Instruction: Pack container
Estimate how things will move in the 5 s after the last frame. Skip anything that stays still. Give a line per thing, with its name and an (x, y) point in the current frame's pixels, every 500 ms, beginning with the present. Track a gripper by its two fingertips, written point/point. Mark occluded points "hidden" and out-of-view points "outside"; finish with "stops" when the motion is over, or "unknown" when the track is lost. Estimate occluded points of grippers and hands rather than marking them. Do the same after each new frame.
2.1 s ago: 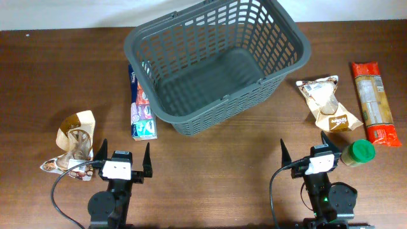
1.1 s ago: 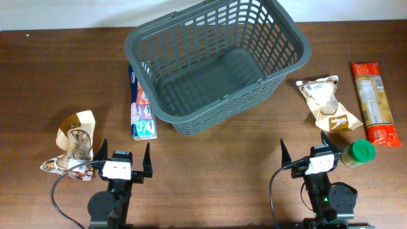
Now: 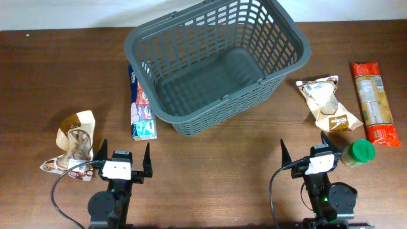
robot's left gripper: (110, 142)/(145, 144) (114, 142)/(148, 145) (143, 140)/(171, 155) (130, 120)/(165, 144) (113, 101)/(157, 144) (121, 91)/(158, 104) (179, 119)/(221, 136) (208, 147)/(249, 167) (212, 150)/(253, 170) (221, 152)/(221, 152) (223, 151)/(223, 151)
robot's right gripper: (286, 141)/(320, 133) (286, 141)/(320, 133) (288, 137)/(318, 133) (321, 118)/(361, 117) (335, 96)/(382, 90) (332, 77)/(377, 76) (312, 59)/(351, 61) (293, 41)/(327, 33) (261, 45)/(288, 39) (278, 45)/(278, 45) (285, 47)/(285, 47)

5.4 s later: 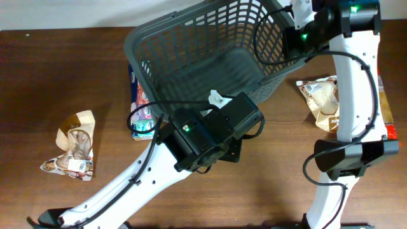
grey plastic basket: (218, 66) (218, 66) (218, 65) (217, 64) (217, 62) (216, 60) (215, 58) (214, 57) (214, 55) stops
robot's left gripper: (222, 144)/(222, 144) (221, 140)/(221, 140) (219, 138)/(219, 138) (206, 131)/(206, 131) (197, 124)/(197, 124) (186, 120)/(186, 120) (171, 113)/(171, 113) (169, 107)/(169, 107) (160, 100)/(160, 100) (164, 94)/(164, 94) (163, 91)/(163, 91)
robot's right gripper: (286, 50)/(286, 50) (291, 51)/(291, 51) (292, 54)/(292, 54) (292, 56)/(292, 56) (292, 60)/(292, 60) (281, 64)/(281, 64) (278, 64)/(278, 64) (279, 64)/(279, 64) (279, 64)/(279, 64) (278, 64)/(278, 64) (274, 65)/(274, 65)

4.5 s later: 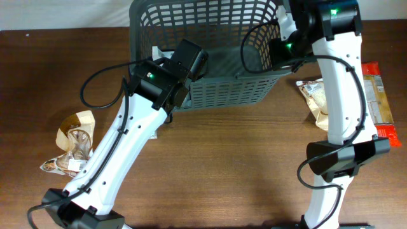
robot's left gripper: (164, 94)/(164, 94) (163, 91)/(163, 91) (156, 88)/(156, 88) (156, 87)/(156, 87) (147, 88)/(147, 88) (80, 123)/(84, 122) (24, 162)/(77, 144) (29, 168)/(81, 152) stops
robot's right gripper: (278, 64)/(278, 64) (274, 65)/(274, 65) (274, 65)/(274, 65) (274, 65)/(274, 65) (284, 60)/(284, 60) (368, 63)/(373, 63) (402, 89)/outside (384, 121)/outside (384, 117)/outside (356, 140)/(380, 166) (354, 139)/(376, 164)

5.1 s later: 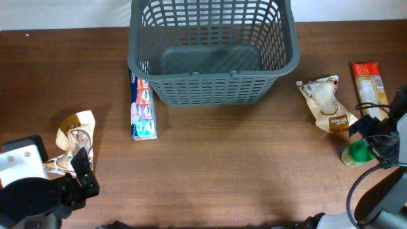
green-lidded jar: (358, 153) (358, 153) (358, 153) (358, 153) (358, 153) (358, 153) (358, 153) (358, 153) (356, 152) (362, 139) (375, 118)
robot's right gripper: (353, 138)/(376, 163) (350, 141)/(372, 166) (352, 143)/(372, 168) (347, 145)/(367, 169) (346, 141)/(367, 165) (344, 139)/(366, 161) (340, 143)/(362, 165) (339, 143)/(360, 165) (341, 145)/(358, 163) (342, 148)/(356, 162) (360, 121)/(374, 136)

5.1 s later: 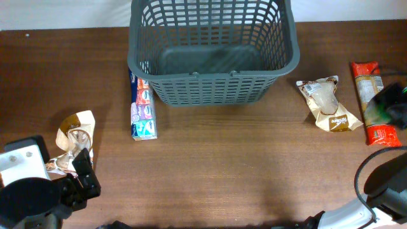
green-lidded jar: (379, 112) (375, 27) (276, 11) (264, 31) (252, 51) (244, 62) hidden hidden hidden hidden (244, 58)
robot's left gripper: (33, 168)/(85, 153) (33, 168)/(85, 153) (34, 168)/(86, 153) (41, 168)/(92, 155) (43, 168)/(93, 155) (47, 168)/(97, 156) (47, 168)/(97, 156) stops
robot's right gripper: (372, 102)/(386, 118) (363, 12)/(384, 24) (263, 6)/(287, 6) (238, 33)/(260, 32) (237, 53)/(257, 51) (243, 64)/(262, 63) (246, 71)/(265, 70) (245, 80)/(264, 79) (245, 80)/(264, 79) (243, 80)/(263, 80) (238, 81)/(263, 80)

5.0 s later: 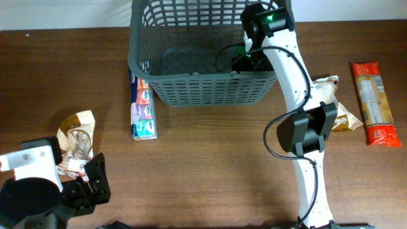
robot's left gripper: (50, 168)/(100, 158) (50, 168)/(100, 158) (50, 168)/(100, 158) (50, 168)/(100, 158) (50, 168)/(100, 158) (56, 168)/(105, 159) (69, 171)/(116, 164) stops
robot's right gripper: (238, 81)/(263, 80) (237, 58)/(264, 57) (321, 9)/(362, 20) (382, 35)/outside (349, 85)/(380, 101) (334, 87)/(365, 91) (328, 99)/(357, 100) (322, 113)/(349, 113) (321, 113)/(347, 111) (318, 114)/(343, 112) (317, 113)/(342, 111)

